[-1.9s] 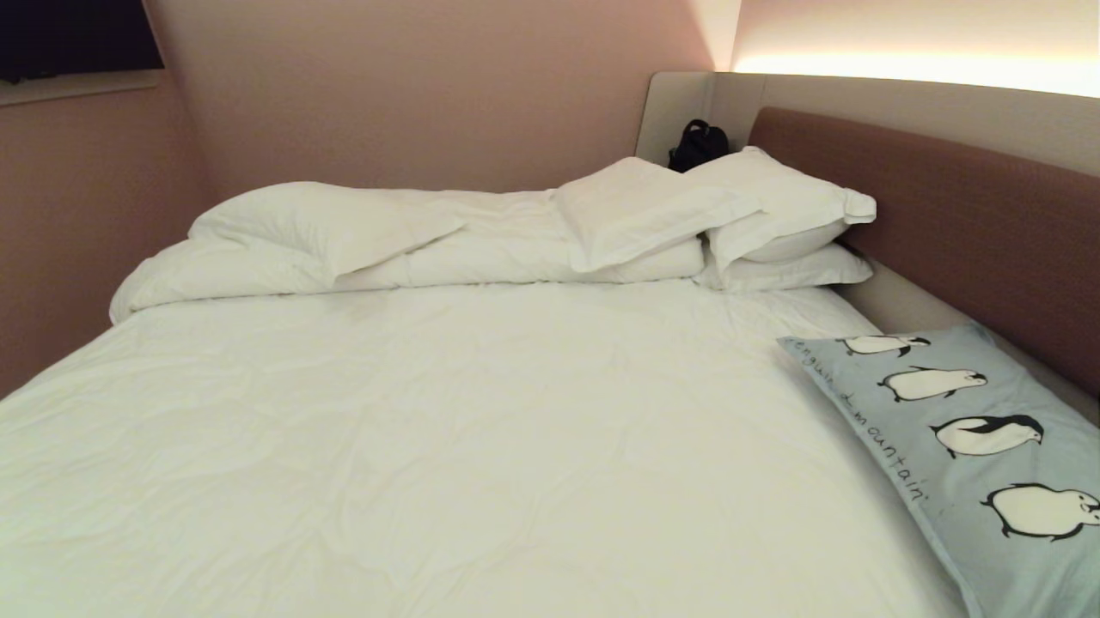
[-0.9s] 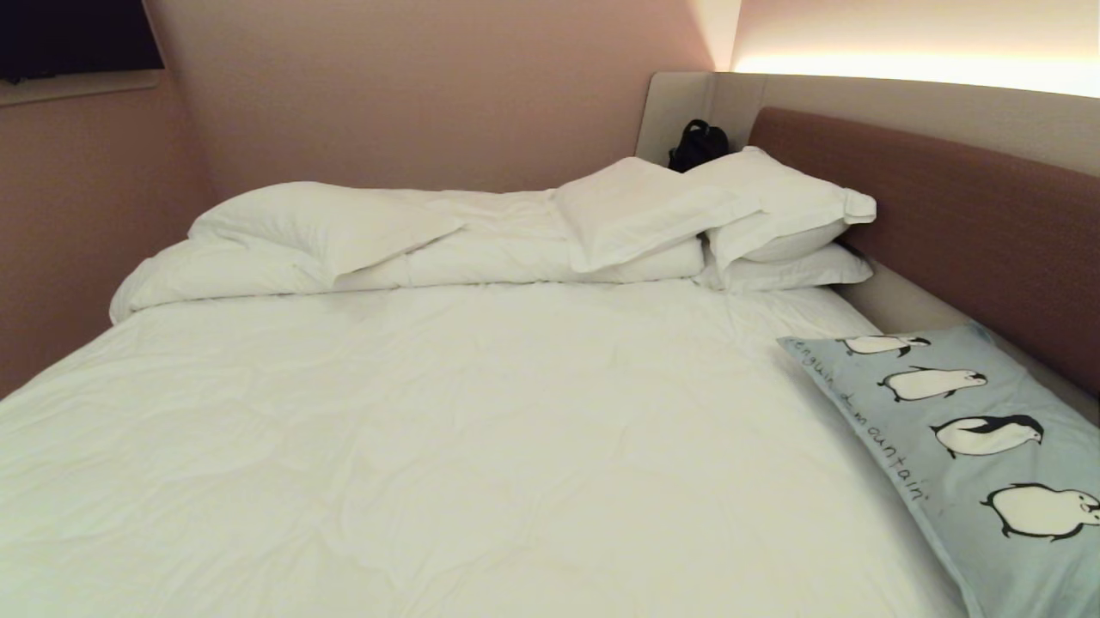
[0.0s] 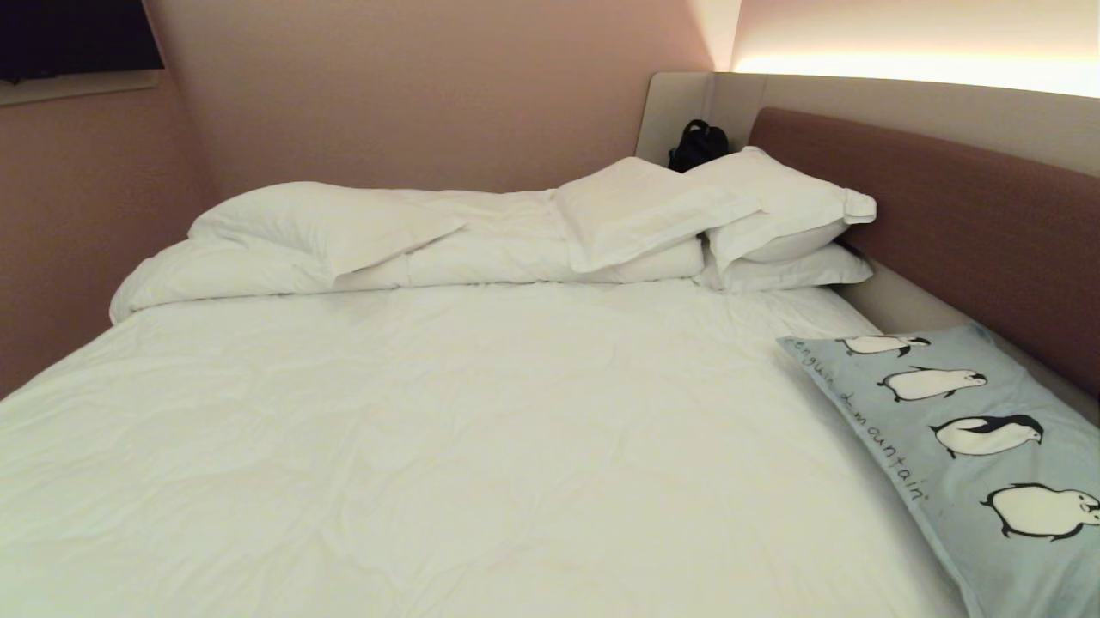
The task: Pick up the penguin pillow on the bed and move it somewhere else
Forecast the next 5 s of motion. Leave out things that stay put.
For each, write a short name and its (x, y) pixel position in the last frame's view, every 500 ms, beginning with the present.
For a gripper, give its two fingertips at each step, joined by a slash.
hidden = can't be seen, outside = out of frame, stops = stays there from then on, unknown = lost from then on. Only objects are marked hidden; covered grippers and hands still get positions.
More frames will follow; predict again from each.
robot's right gripper: outside (1081, 454)/(1081, 454) (969, 337)/(969, 337) (920, 308)/(920, 308) (906, 315)/(906, 316) (910, 337)/(910, 338) (924, 303)/(925, 303) (944, 344)/(944, 344) (954, 355)/(975, 370) (956, 348)/(1009, 385) (942, 364)/(1002, 409)

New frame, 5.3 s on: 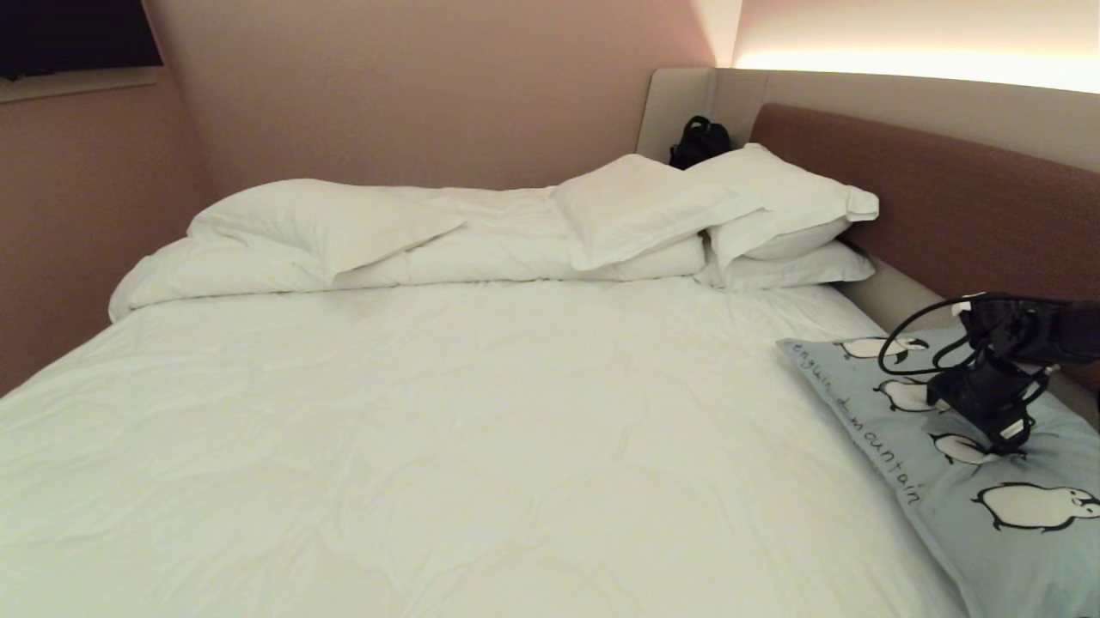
blue penguin pillow: (990, 467) (985, 466) (984, 464) (987, 460) (995, 450) (999, 431) (1004, 397) (1000, 369) (1000, 368) (1006, 378) (1015, 386)
robot's right gripper: (926, 377)/(987, 423) (911, 406)/(972, 450) (920, 417)/(961, 447) (943, 422)/(949, 426) (960, 399)/(961, 400) (981, 357)/(982, 357) (1002, 324)/(1003, 325) (1013, 290)/(1014, 291) (1014, 269)/(1015, 270) (1055, 295)/(1056, 296) (1073, 300)/(1074, 301)

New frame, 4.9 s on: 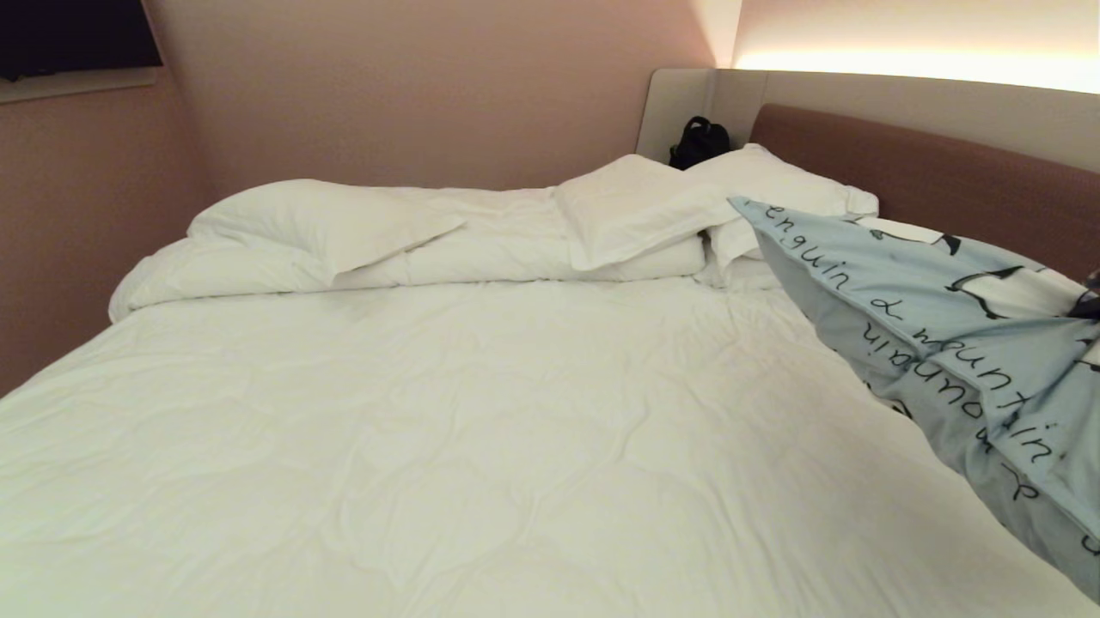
blue penguin pillow: (1014, 386) (1017, 383) (1017, 386) (1017, 386) (1019, 384) (1026, 382) (1037, 389) (1060, 420) (1082, 438) hidden hidden
robot's right gripper: (1072, 301)/(1073, 302) (1078, 295)/(1079, 296) (1075, 296)/(1076, 296) (1067, 299)/(1068, 299) (1063, 300)/(1064, 301) (1066, 302)/(1067, 303) outside outside outside outside outside

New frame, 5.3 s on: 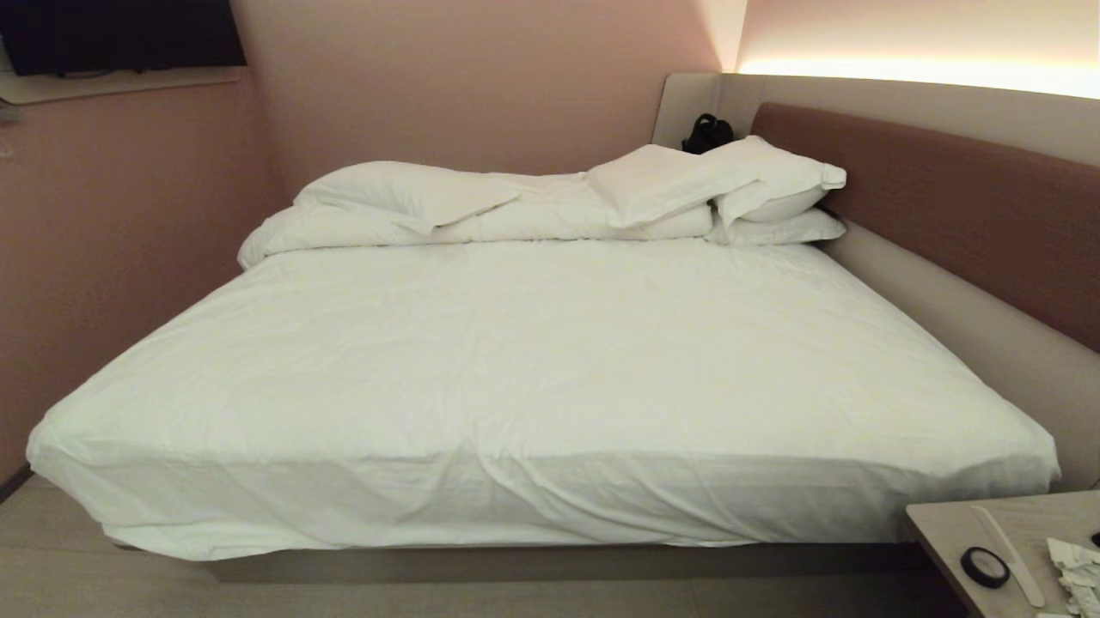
blue penguin pillow: hidden hidden (1098, 189) (1096, 239) (1094, 282) (1092, 312) (1093, 306) (1095, 299) (1095, 323) stops

